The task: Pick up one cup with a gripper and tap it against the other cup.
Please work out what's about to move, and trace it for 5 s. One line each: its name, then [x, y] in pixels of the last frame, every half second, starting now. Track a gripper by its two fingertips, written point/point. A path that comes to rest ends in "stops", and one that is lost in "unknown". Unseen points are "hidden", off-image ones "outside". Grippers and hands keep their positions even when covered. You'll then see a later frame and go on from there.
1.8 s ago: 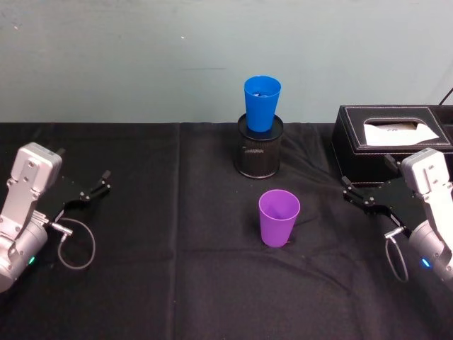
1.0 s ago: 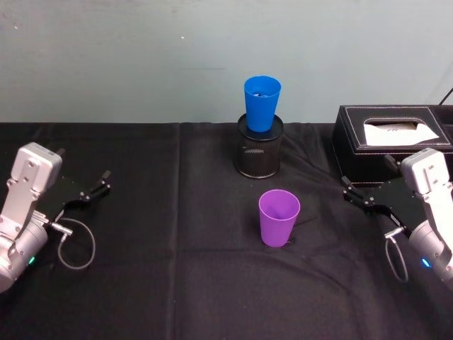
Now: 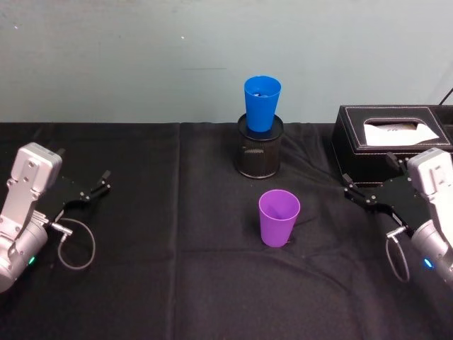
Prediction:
purple plastic cup: [278, 217] [278, 217] [278, 217] [278, 217] [278, 217] [278, 217] [278, 217] [278, 216] [280, 202] [281, 181] [279, 165]
robot's right gripper: [346, 178]/[387, 157] [331, 203]/[369, 177] [296, 248]/[330, 218] [277, 240]/[311, 213] [265, 225]/[298, 200] [256, 214]/[290, 190] [255, 213]/[289, 189] [257, 211]/[286, 190] [259, 205]/[285, 186] [259, 170]/[285, 149] [255, 156]/[282, 135]

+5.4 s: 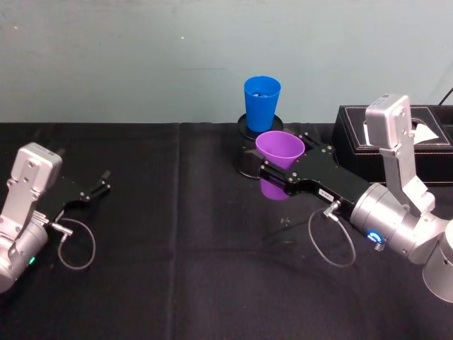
purple plastic cup: [279, 164] [279, 164] [279, 164] [279, 164] [279, 164] [278, 165] [276, 164] [271, 152] [269, 139] [267, 125] [265, 115]
robot's right gripper: [255, 155]/[282, 135] [255, 156]/[283, 135] [255, 156]/[282, 135] [255, 156]/[282, 135] [255, 156]/[282, 135] [255, 156]/[282, 135] [253, 156]/[280, 138] [248, 139]/[274, 123] [245, 121]/[271, 108] [243, 114]/[269, 100] [243, 102]/[270, 89]

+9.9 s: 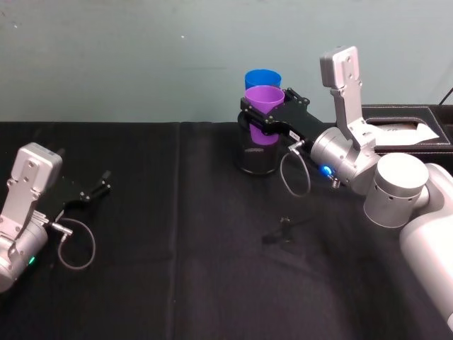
purple plastic cup: [265, 114] [274, 169] [277, 208] [276, 223] [275, 219] stops
robot's right gripper: [243, 103]/[270, 89] [252, 162]/[279, 144] [255, 200]/[283, 181] [255, 215]/[283, 198] [254, 210]/[282, 193] [251, 205]/[280, 190] [251, 205]/[280, 190] [247, 209]/[285, 189] [249, 200]/[289, 179] [274, 169]/[316, 150] [317, 166]/[360, 154]

